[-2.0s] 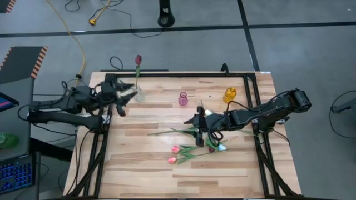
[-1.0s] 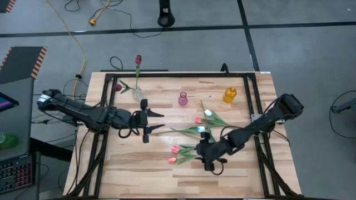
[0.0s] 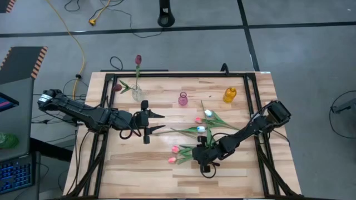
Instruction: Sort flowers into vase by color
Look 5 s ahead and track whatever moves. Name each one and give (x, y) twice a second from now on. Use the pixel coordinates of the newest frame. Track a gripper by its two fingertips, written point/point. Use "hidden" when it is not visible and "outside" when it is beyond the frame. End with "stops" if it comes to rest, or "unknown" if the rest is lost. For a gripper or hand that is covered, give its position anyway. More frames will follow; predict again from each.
pink tulip: (189, 157) (188, 157) (188, 143) (188, 130) (189, 116) (190, 109) (189, 112) (188, 113) (187, 113) (186, 111) (189, 104)
robot's left gripper: (165, 118)/(165, 125) (165, 118)/(165, 125) (165, 118)/(165, 125) (165, 118)/(165, 125) (165, 115)/(166, 123) (173, 113)/(175, 120) (183, 109)/(185, 116) (193, 107)/(196, 113) (193, 109)/(194, 111) (194, 109)/(194, 109) (198, 101)/(198, 101)
robot's right gripper: (194, 159)/(193, 154) (192, 159)/(192, 157) (188, 154)/(188, 153) (186, 132)/(186, 131) (190, 118)/(190, 117) (190, 110)/(190, 109) (189, 114)/(190, 113) (189, 115)/(190, 115) (190, 115)/(190, 114) (189, 115)/(190, 110) (193, 112)/(195, 104)

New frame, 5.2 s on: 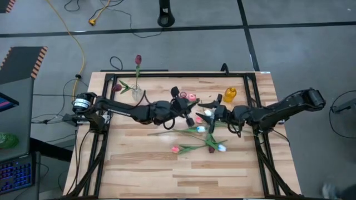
pink tulip: (192, 102) (189, 94) (186, 91) (185, 87) (183, 84) (177, 89) stops
robot's left gripper: (199, 98)/(199, 98) (195, 87)/(195, 87) (190, 84)/(190, 84) (188, 83)/(188, 83) (186, 80)/(186, 80) (182, 82)/(186, 86) (174, 83)/(178, 88) (166, 98)/(169, 104) (168, 119)/(170, 124) stops
robot's right gripper: (196, 114)/(198, 106) (200, 122)/(202, 113) (201, 122)/(202, 114) (201, 122)/(202, 114) (201, 122)/(202, 114) (201, 122)/(202, 114) (201, 123)/(202, 114) (201, 122)/(203, 114) (213, 117)/(217, 111) (215, 118)/(219, 112) (211, 119)/(215, 113)

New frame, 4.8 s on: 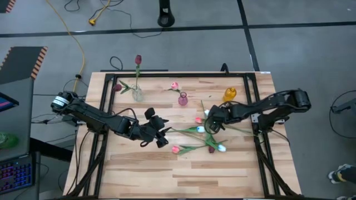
white tulip: (220, 121) (220, 121) (220, 120) (219, 114) (220, 103) (230, 88) (235, 81) (235, 80) (235, 80) (237, 83) (247, 82)
robot's right gripper: (214, 119)/(218, 113) (212, 118)/(216, 113) (214, 115)/(215, 115) (213, 111)/(213, 111) (213, 96)/(214, 96) (227, 82)/(227, 81) (233, 75)/(234, 74) (233, 73)/(233, 73) (232, 75)/(233, 74) (237, 79)/(237, 78) (250, 79)/(250, 78)

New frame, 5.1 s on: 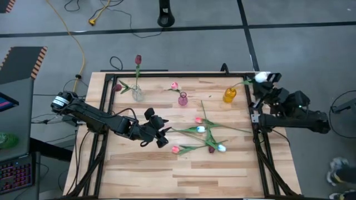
white tulip: (249, 82) (248, 82) (247, 83) (245, 83) (243, 82) (242, 81) (244, 79) (246, 81) (247, 86) stops
robot's right gripper: (251, 79)/(251, 78) (250, 80)/(250, 79) (248, 80)/(248, 79) (247, 80)/(248, 79) (244, 79)/(244, 78) (242, 78)/(243, 77) (243, 76)/(245, 75) (249, 73)/(254, 71) (249, 76)/(258, 75) (255, 73)/(263, 71) (243, 83)/(250, 78)

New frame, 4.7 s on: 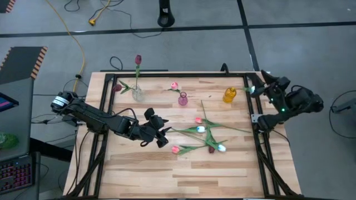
white tulip: (182, 131) (182, 131) (182, 131) (182, 131) (182, 131) (182, 131) (183, 131) (183, 131) (183, 131) (185, 129) (193, 127)
robot's left gripper: (169, 121)/(171, 127) (169, 121)/(171, 127) (169, 121)/(171, 127) (176, 125)/(178, 131) (186, 127)/(188, 133) (190, 126)/(192, 132) (186, 127)/(188, 132) (184, 126)/(186, 131) (183, 128)/(184, 130) (185, 129)/(185, 129) (193, 127)/(193, 127)
robot's right gripper: (253, 74)/(261, 71) (236, 91)/(243, 84) (229, 107)/(235, 98) (225, 123)/(229, 113) (217, 137)/(220, 127) (214, 142)/(217, 132) (212, 138)/(215, 129) stops

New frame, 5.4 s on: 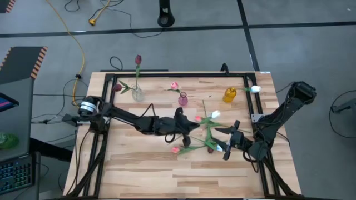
white tulip: (201, 123) (205, 131) (206, 132) (206, 132) (207, 132) (218, 128) (235, 116) (245, 98) (250, 84) (237, 93) (232, 93)
robot's left gripper: (199, 125)/(199, 125) (202, 133)/(202, 133) (202, 135)/(202, 135) (202, 134)/(202, 134) (202, 134)/(202, 134) (202, 131)/(202, 138) (200, 131)/(200, 138) stops
robot's right gripper: (212, 137)/(215, 128) (205, 137)/(208, 128) (205, 139)/(206, 129) (203, 137)/(203, 130) (203, 133)/(203, 133) (212, 128)/(212, 127) (227, 117)/(227, 116) (241, 92)/(242, 91) (244, 79)/(245, 78) (235, 83)/(235, 83) (228, 93)/(229, 93)

